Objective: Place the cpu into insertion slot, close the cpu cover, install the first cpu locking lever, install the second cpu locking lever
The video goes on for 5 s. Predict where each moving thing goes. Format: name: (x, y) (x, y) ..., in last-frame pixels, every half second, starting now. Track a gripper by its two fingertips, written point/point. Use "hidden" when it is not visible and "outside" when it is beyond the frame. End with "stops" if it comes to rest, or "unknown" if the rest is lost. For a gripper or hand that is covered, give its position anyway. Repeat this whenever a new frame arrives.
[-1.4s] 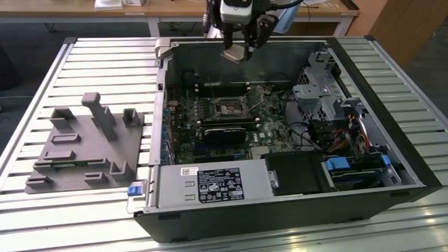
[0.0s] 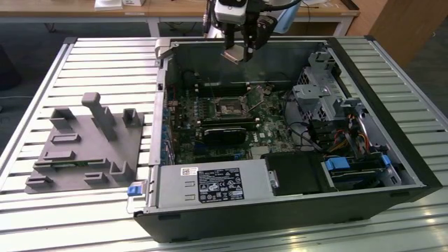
gripper: (245, 66)/(230, 56) (245, 67)/(231, 56) (245, 68)/(232, 57) (244, 70)/(233, 57) (244, 71)/(235, 58) (243, 72)/(236, 59) (243, 73)/(236, 60) stops

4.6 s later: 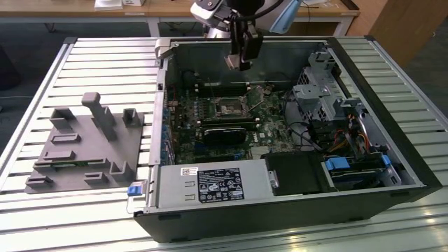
silver CPU chip: (236, 62) (236, 63) (236, 64) (236, 65) (236, 66) (236, 68) (236, 70) stops
gripper: (243, 75)/(236, 62) (242, 77)/(236, 63) (242, 78)/(236, 64) (242, 79)/(236, 65) (242, 80)/(236, 67) (242, 82)/(236, 68) (242, 83)/(235, 70) (241, 85)/(235, 72) stops

